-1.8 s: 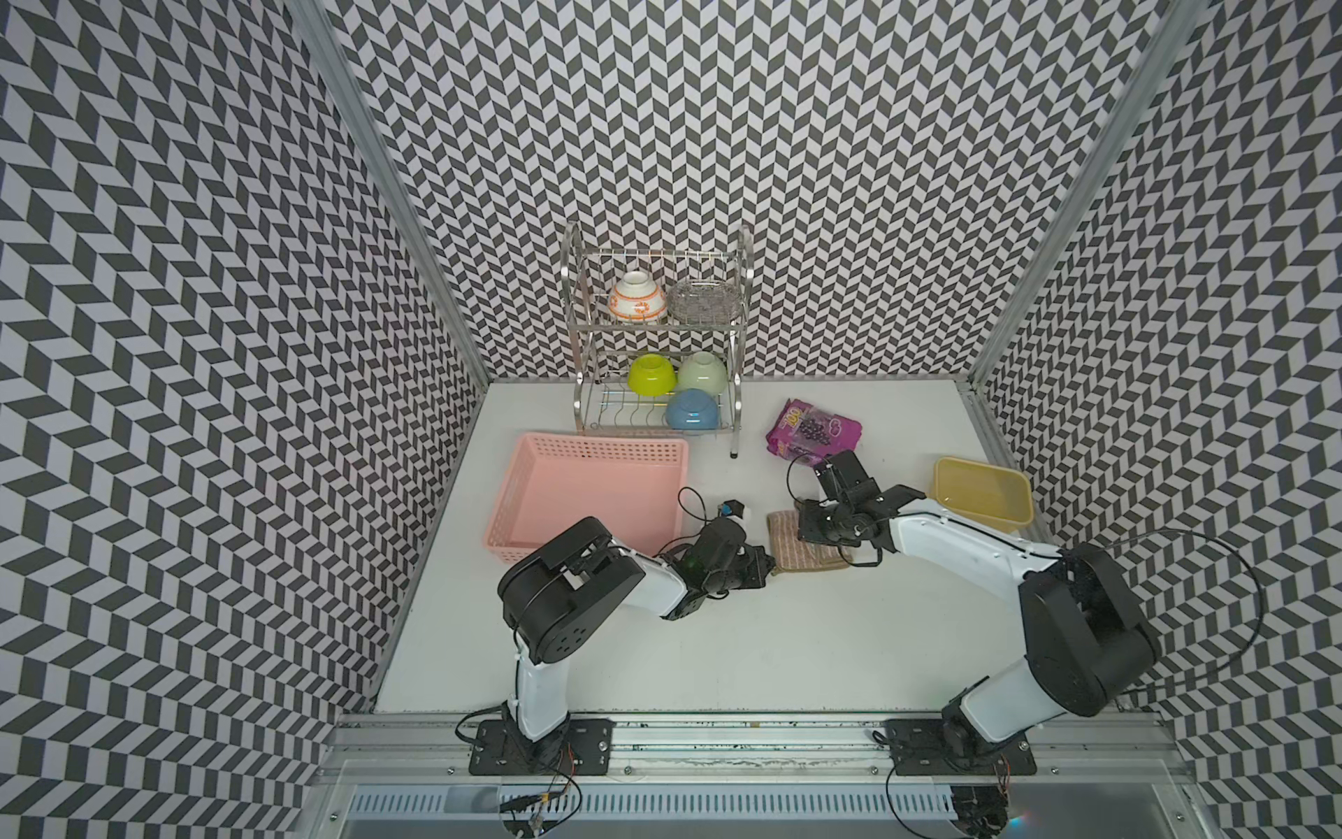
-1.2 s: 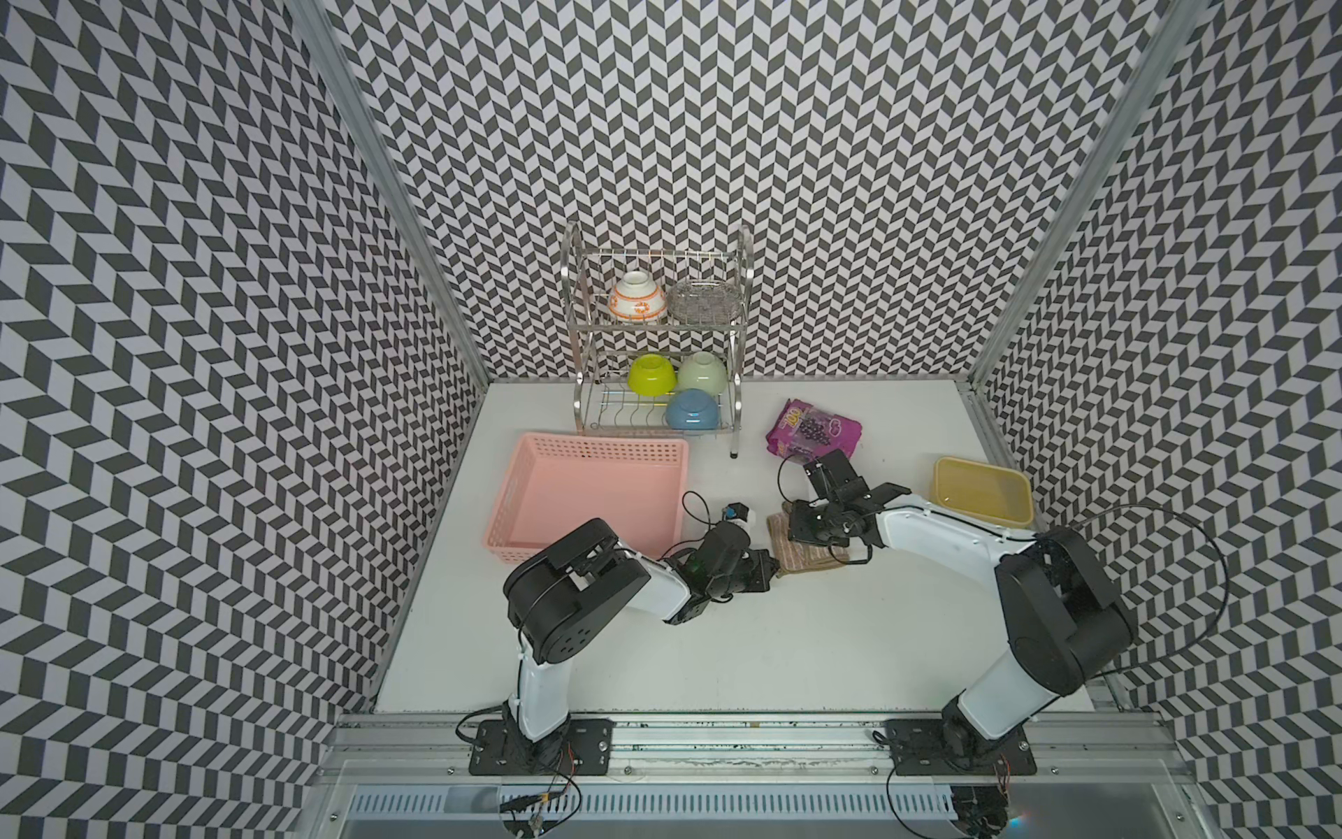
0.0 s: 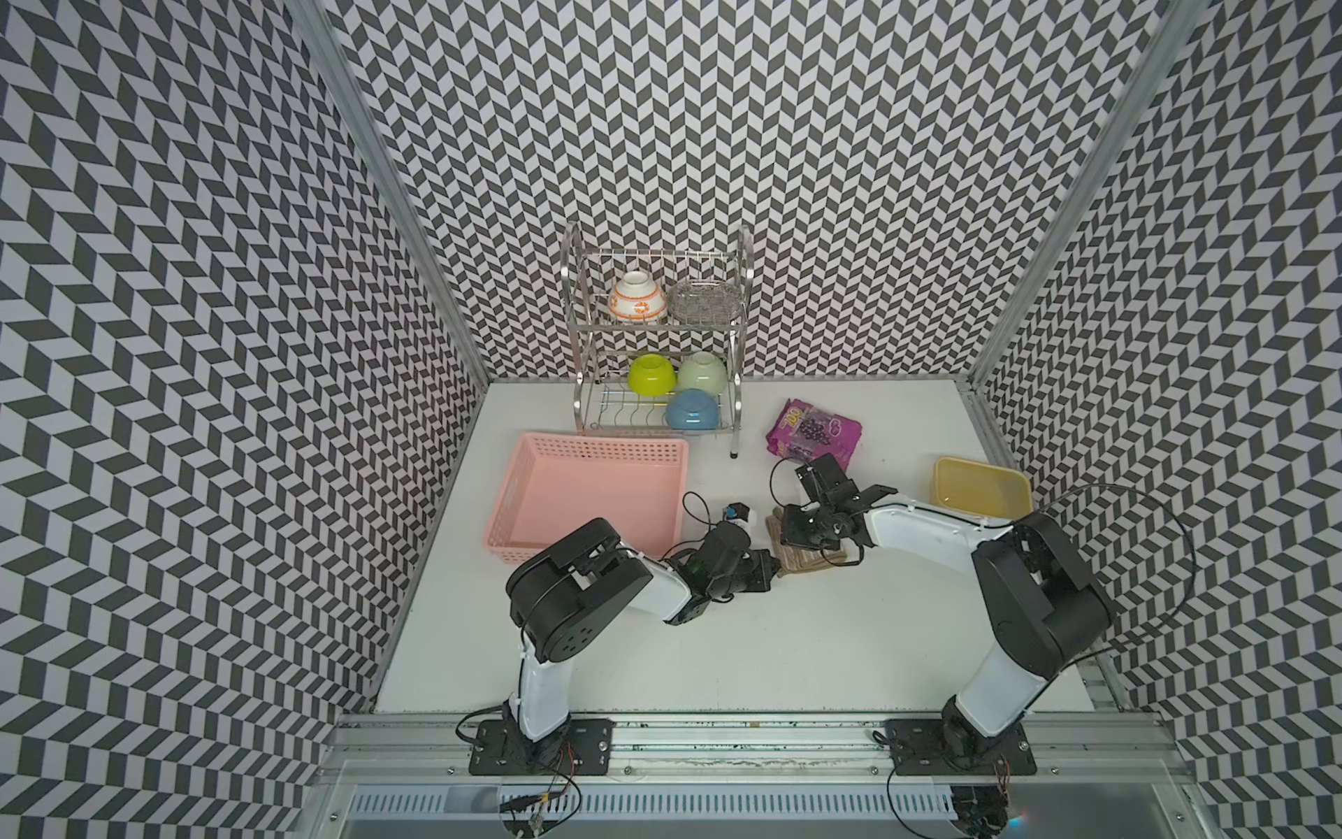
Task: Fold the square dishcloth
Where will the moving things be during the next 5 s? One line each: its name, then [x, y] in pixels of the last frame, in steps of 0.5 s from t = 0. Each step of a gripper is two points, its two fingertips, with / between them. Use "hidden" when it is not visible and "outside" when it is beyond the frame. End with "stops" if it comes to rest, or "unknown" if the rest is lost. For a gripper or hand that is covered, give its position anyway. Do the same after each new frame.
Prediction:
robot's left gripper: [778, 567]/[780, 567] [778, 566]/[779, 566] [775, 564]/[777, 564] [777, 562]/[779, 562] [777, 562]/[781, 562] [768, 549]/[779, 549] [794, 508]/[805, 509] [777, 516]/[785, 517] [779, 513]/[788, 514] [786, 505]/[796, 507] [786, 541]/[795, 543]
robot's right gripper: [783, 536]/[784, 536] [772, 529]/[782, 531] [787, 531]/[792, 532] [785, 550]/[789, 550] [783, 554]/[785, 554] [803, 511]/[809, 512] [840, 538]/[849, 540] [835, 551]/[844, 553] [834, 552]/[844, 554] [824, 494]/[835, 496] [810, 502]/[820, 504]

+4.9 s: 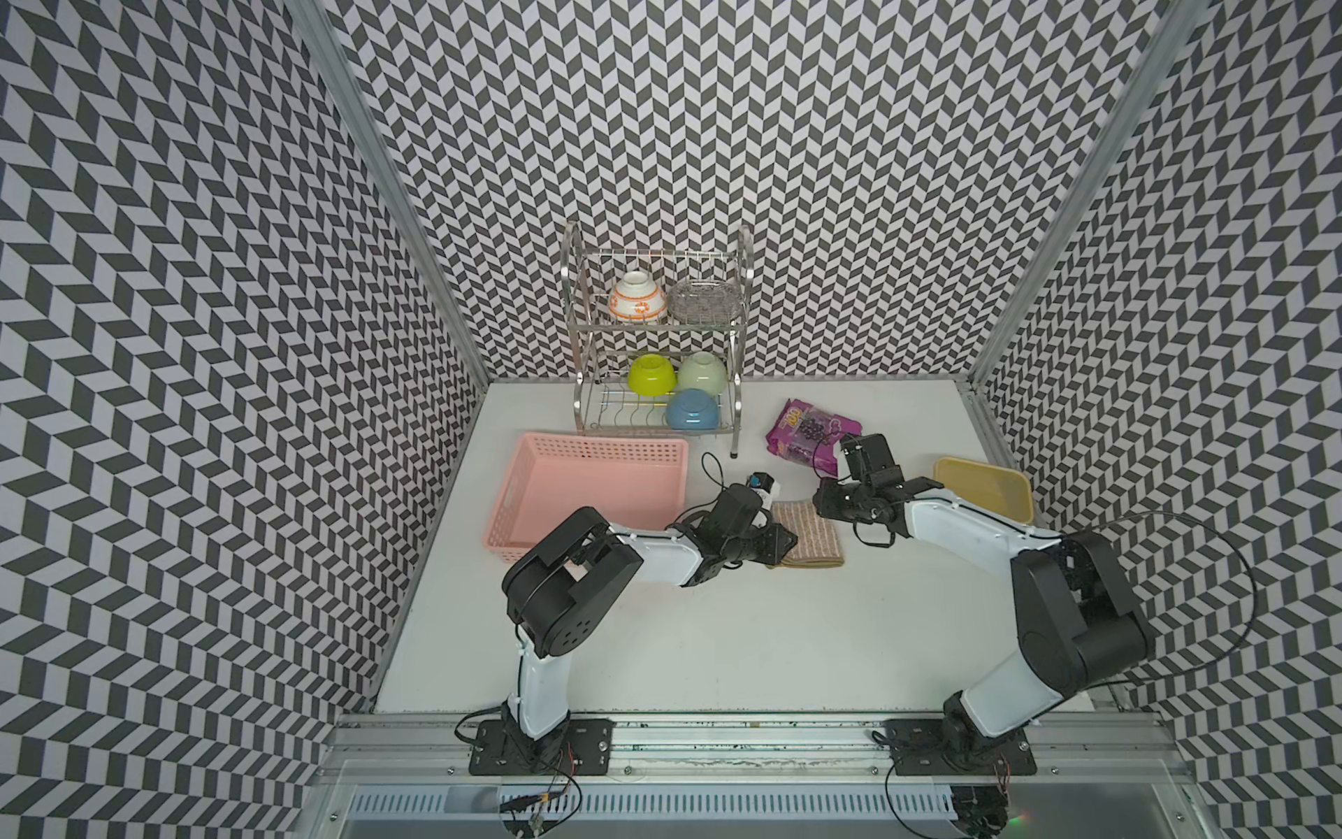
robot's left gripper: [788, 539]/[797, 541] [784, 547]/[791, 548] [783, 547]/[792, 548] [783, 546]/[791, 548] [778, 544]/[790, 546] [768, 499]/[806, 507] [657, 461]/[710, 456] [554, 475]/[607, 457] [520, 482]/[574, 467] [519, 488]/[573, 477] [536, 490]/[589, 486]
robot's right gripper: [812, 500]/[823, 502] [809, 506]/[818, 508] [817, 497]/[830, 499] [828, 531]/[840, 533] [825, 524]/[842, 528] [836, 470]/[885, 480] [895, 450]/[954, 467] [893, 471]/[951, 481] [905, 483]/[959, 492] [901, 482]/[952, 486] [880, 488]/[928, 482]

